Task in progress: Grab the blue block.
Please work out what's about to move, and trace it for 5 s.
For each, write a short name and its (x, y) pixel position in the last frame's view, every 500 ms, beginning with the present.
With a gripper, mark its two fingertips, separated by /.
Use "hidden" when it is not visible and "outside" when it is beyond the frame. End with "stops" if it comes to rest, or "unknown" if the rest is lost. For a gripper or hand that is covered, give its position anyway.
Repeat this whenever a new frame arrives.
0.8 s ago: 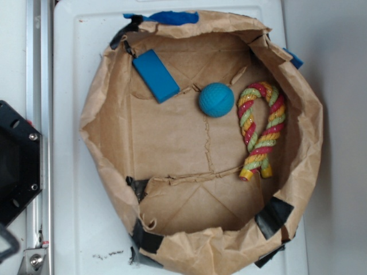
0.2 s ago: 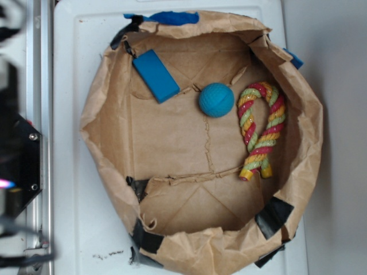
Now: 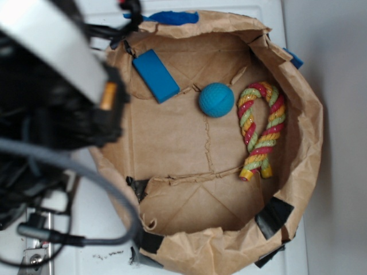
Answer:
robot's right gripper: (97, 113)/(70, 197) (124, 114)/(88, 194) (167, 111)/(125, 178) (198, 107)/(157, 159) (213, 102)/(169, 143) (214, 102)/(169, 143) (207, 91)/(165, 124) (197, 85)/(156, 115) (187, 93)/(144, 120) (178, 95)/(137, 123) (180, 91)/(141, 118)

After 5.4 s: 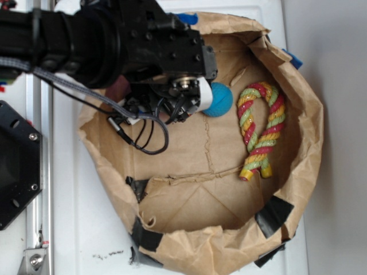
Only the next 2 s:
robot's right gripper: (181, 92)/(142, 118) (175, 98)/(134, 124) (182, 85)/(145, 111) (174, 92)/(146, 113) (181, 97)/(153, 125)

